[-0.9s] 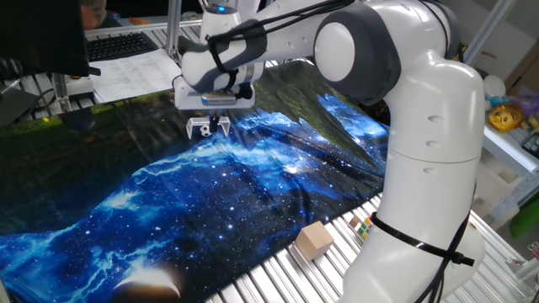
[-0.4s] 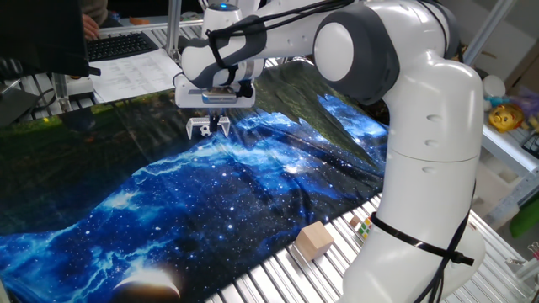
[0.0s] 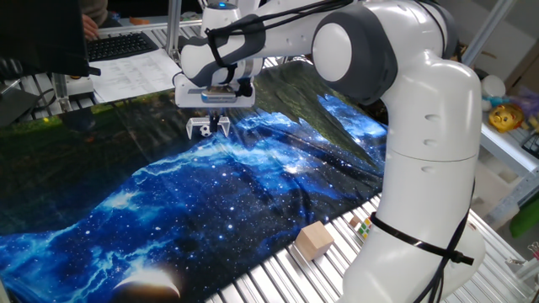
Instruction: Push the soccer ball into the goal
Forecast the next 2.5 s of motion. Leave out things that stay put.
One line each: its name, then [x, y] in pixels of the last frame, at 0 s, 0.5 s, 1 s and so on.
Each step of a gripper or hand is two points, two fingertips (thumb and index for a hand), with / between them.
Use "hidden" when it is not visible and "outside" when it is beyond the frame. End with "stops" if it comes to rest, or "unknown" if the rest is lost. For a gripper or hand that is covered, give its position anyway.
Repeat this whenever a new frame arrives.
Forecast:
robot gripper: [211, 131]/[215, 131] [211, 132]/[215, 132] [212, 133]/[215, 133] [212, 134]/[215, 134] [205, 137]/[208, 137] [203, 140]/[206, 140]
human hand: [98, 29]/[96, 38] [98, 29]/[96, 38] [98, 29]/[96, 38] [98, 29]/[97, 38] [100, 29]/[99, 38] [110, 26]/[109, 36]

